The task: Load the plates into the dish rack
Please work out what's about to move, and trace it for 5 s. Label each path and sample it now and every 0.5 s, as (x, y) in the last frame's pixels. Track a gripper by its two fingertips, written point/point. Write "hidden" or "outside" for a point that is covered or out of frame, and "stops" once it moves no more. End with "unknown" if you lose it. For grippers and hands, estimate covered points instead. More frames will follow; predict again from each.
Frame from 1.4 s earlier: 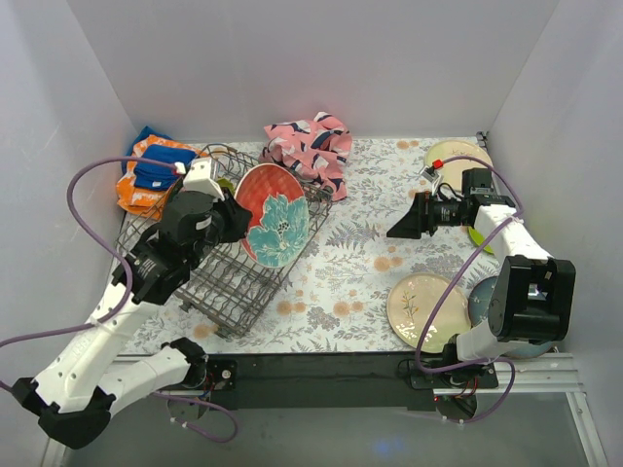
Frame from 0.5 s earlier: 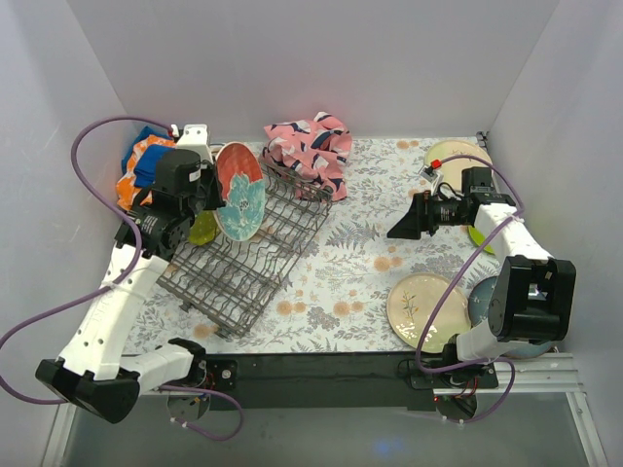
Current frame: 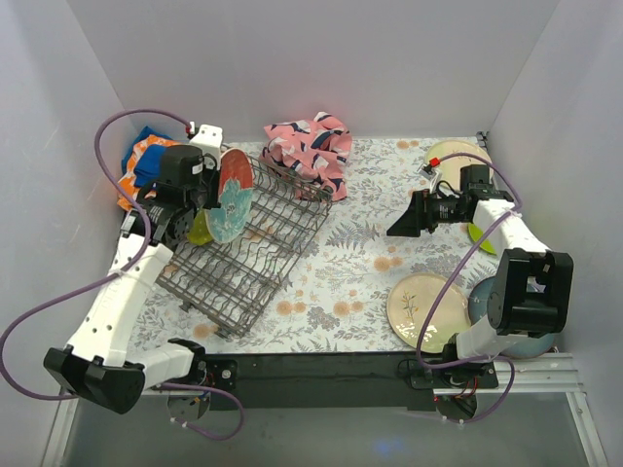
red plate with teal flower: (229, 196) (224, 200) (219, 205) (217, 210) stops
robot's left gripper: (208, 184)/(214, 185) (203, 189)/(208, 191) (203, 191)/(208, 193) (207, 199)/(211, 201) (206, 199)/(213, 202) (199, 186)/(210, 191) (187, 167)/(205, 173) (173, 169)/(209, 174) (188, 193)/(222, 190) (202, 214)/(230, 206) (210, 219)/(237, 209)
robot's right gripper: (387, 231)/(397, 226) (387, 230)/(397, 226) (387, 229)/(397, 226) (387, 229)/(397, 226) (387, 230)/(397, 225) (387, 230)/(397, 225) (388, 231)/(400, 226) (401, 225)/(419, 213) (422, 209)/(446, 190) (438, 203)/(466, 186) (444, 206)/(463, 187)

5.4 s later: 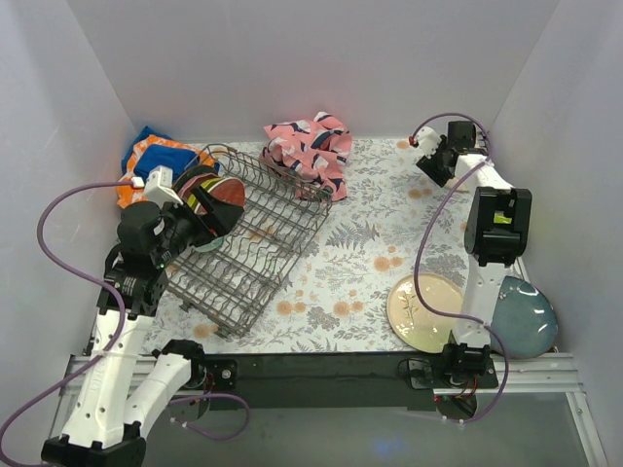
cream plate with leaf sprig: (458, 168) (458, 167) (458, 167) (432, 189) (397, 217) (382, 237) stops
robot's left gripper: (216, 217)/(242, 207) (223, 216)/(248, 205) (227, 215)/(251, 204) (245, 218)/(262, 204) (285, 231)/(301, 216) (314, 245)/(329, 232) (347, 256)/(363, 245) (345, 259)/(359, 250) (345, 256)/(350, 253) (349, 253)/(351, 252) (356, 251)/(357, 250)
robot's right gripper: (437, 179)/(451, 164) (430, 185)/(439, 176) (438, 183)/(438, 183) (421, 202)/(421, 202) (382, 244)/(382, 244) (372, 267)/(372, 266) (398, 236)/(406, 226) (395, 244)/(404, 232) (395, 256)/(403, 241) (390, 290)/(393, 268) (380, 279)/(385, 250)

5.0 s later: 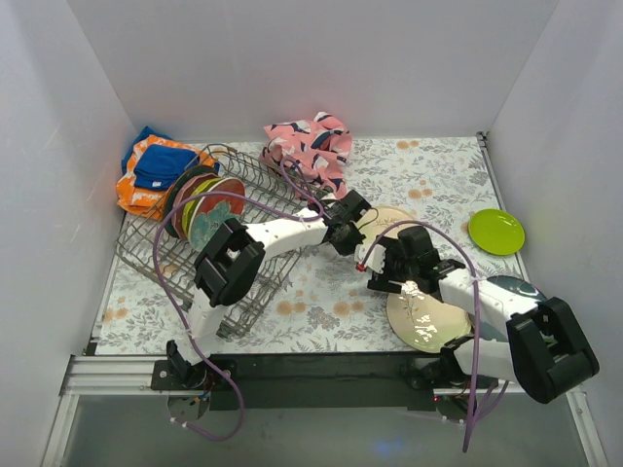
cream plate with leaf sprig: (385, 236) (383, 235) (381, 234) (379, 233) (376, 236) (374, 235) (371, 232) (369, 229) (342, 222) (312, 221) (285, 220)
robot's left gripper: (356, 251)/(358, 249) (358, 247)/(360, 246) (356, 239)/(370, 228) (350, 238)/(366, 224) (356, 235)/(367, 224) (361, 228)/(364, 225) (351, 233)/(355, 230) (348, 227)/(352, 224) (320, 216)/(324, 215) (288, 214)/(293, 214) (266, 206)/(271, 206)
robot's right gripper: (380, 279)/(385, 250) (380, 257)/(382, 248) (384, 244)/(384, 243) (378, 240)/(378, 239) (372, 240)/(372, 239) (370, 243)/(370, 243) (365, 279)/(373, 255) (390, 261)/(406, 236) (396, 243)/(416, 221) (393, 243)/(413, 221) (391, 248)/(410, 227)

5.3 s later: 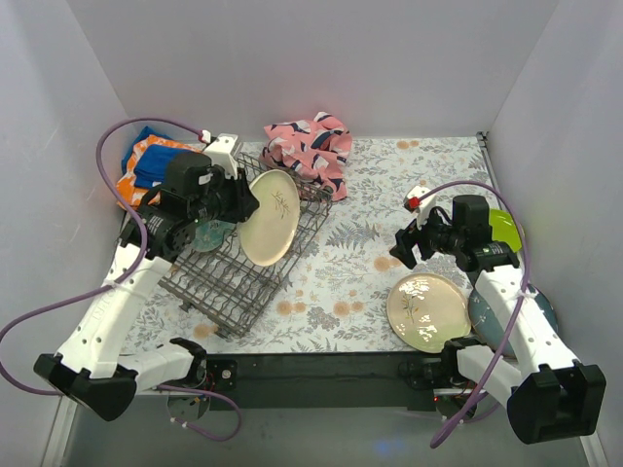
cream plate with leaf sprig: (269, 217) (248, 222) (233, 218) (226, 215) (224, 218) stops
robot's left gripper: (253, 201)/(258, 202) (234, 206)/(240, 207) (221, 198)/(227, 200) (214, 191)/(219, 193) (216, 199)/(222, 201) (218, 203)/(225, 206) (211, 192)/(228, 198) (208, 188)/(226, 194) (200, 171)/(223, 176) (205, 177)/(235, 180) (236, 202)/(258, 194)
robot's right gripper: (390, 250)/(409, 229) (390, 251)/(408, 231) (388, 254)/(407, 235) (387, 256)/(405, 237) (387, 258)/(404, 239) (386, 257)/(404, 239) (386, 257)/(403, 239) (386, 257)/(403, 239) (387, 259)/(404, 239) (399, 281)/(410, 259) (429, 288)/(435, 274)

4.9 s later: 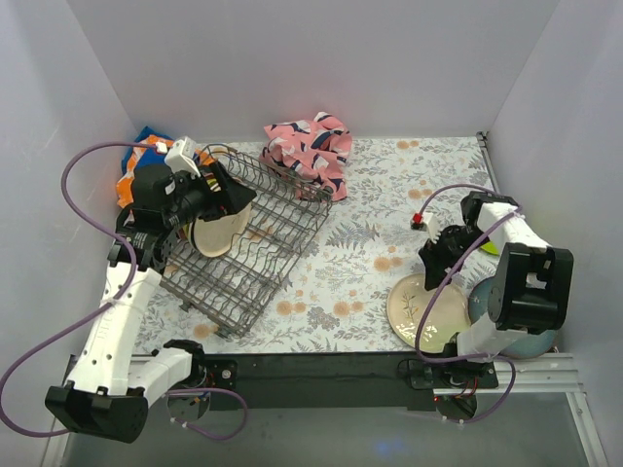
cream plate with leaf sprig: (429, 312) (429, 312) (428, 313) (409, 305) (396, 260) (394, 243) stops
robot's left gripper: (230, 197)/(255, 191) (254, 213)/(270, 202) (290, 232)/(305, 221) (320, 252)/(337, 243) (335, 269)/(354, 262) (332, 263)/(353, 256) (316, 251)/(339, 243) (307, 254)/(331, 244) (303, 252)/(327, 241) (305, 252)/(328, 240) (318, 259)/(338, 243)
robot's right gripper: (425, 288)/(433, 273) (434, 276)/(440, 265) (435, 278)/(435, 277) (422, 274)/(422, 274) (411, 228)/(411, 228) (412, 219)/(422, 213) (411, 240)/(421, 227) (390, 289)/(393, 265) (390, 294)/(394, 272) (388, 275)/(391, 266) (387, 271)/(387, 271)

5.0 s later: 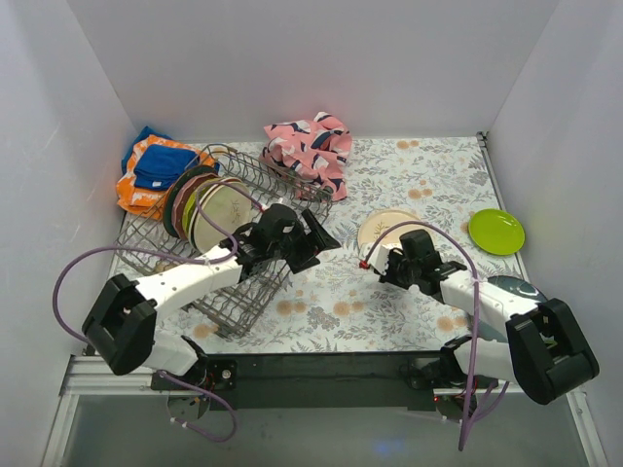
robot's left gripper: (319, 260)/(339, 245) (335, 260)/(354, 242) (342, 258)/(357, 243) (346, 263)/(363, 248) (345, 264)/(363, 249) (350, 268)/(367, 256) (350, 264)/(360, 258) (356, 264)/(367, 257) (361, 261)/(363, 260) stops
robot's right gripper: (387, 272)/(387, 272) (388, 281)/(389, 278) (387, 278)/(387, 278) (386, 286)/(386, 286) (386, 291)/(386, 290) (390, 293)/(400, 263) (386, 295)/(395, 271) (385, 292)/(394, 268) (386, 292)/(395, 267) (387, 290)/(394, 264) (393, 299)/(397, 271)

